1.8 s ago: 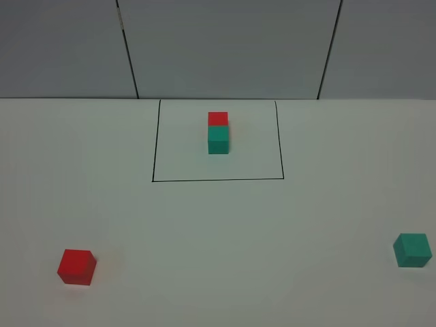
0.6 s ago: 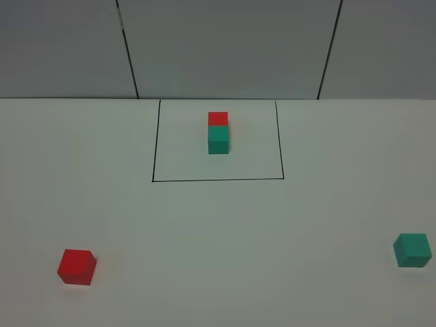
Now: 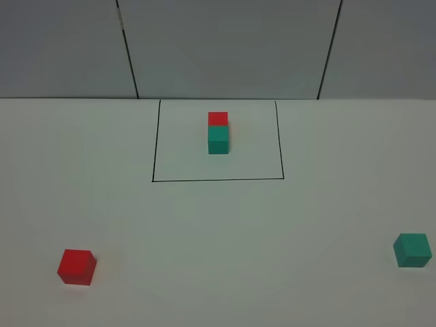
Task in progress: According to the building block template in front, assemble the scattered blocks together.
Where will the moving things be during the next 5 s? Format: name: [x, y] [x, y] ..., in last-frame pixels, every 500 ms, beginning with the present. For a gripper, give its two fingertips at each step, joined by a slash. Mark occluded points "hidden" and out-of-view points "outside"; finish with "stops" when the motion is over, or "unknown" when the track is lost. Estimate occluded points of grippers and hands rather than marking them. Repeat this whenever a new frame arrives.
left gripper: outside outside outside [15, 237]/[34, 213] [56, 247]/[64, 223] [64, 265]/[70, 242] [57, 280]/[64, 247] [62, 287]/[72, 248] [64, 287]/[75, 248] [66, 287]/[78, 247] [68, 286]/[79, 249]

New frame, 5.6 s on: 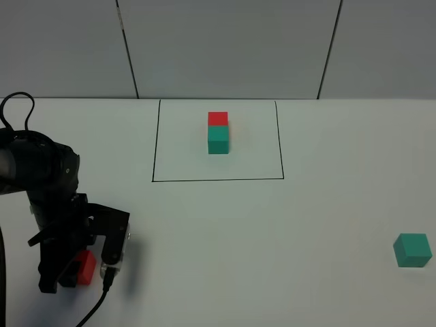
red cube: [77, 267] [77, 265] [94, 244] [156, 216] [197, 210] [212, 217] [216, 218] [219, 219] stops
left gripper: [69, 283]/[78, 255] [72, 281]/[78, 256] [88, 258]/[94, 235] [150, 231]/[156, 208] [192, 224]/[196, 202] [208, 230]/[212, 208] [212, 230]/[216, 209] [216, 231]/[219, 211] [214, 240]/[219, 205] [213, 244]/[218, 198] [214, 219]/[223, 186]

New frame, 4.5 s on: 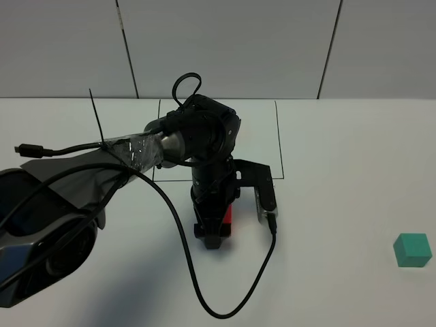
left gripper: [213, 245]/[218, 198] [214, 220]/[223, 187] [207, 196]/[219, 173] [179, 178]/[187, 151] [173, 173]/[180, 145] [161, 154]/[168, 126] [132, 161]/[139, 132] [90, 204]/[95, 177] [53, 263]/[72, 236] [16, 309]/[43, 270] outside

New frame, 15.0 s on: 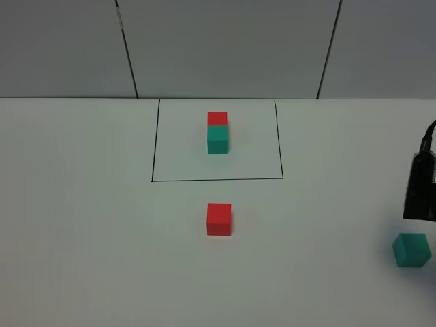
green cube: [412, 250] [412, 250] [412, 250] [412, 250] [412, 250] [412, 250] [412, 250] [412, 250] [411, 251] [385, 237] [356, 222]
right gripper: outside outside outside [428, 276]/[417, 233] [426, 276]/[415, 233] [425, 277]/[412, 233] [423, 277]/[411, 234] [420, 272]/[411, 238] [418, 268]/[411, 241] [391, 254]/[385, 228] [363, 238]/[357, 214]

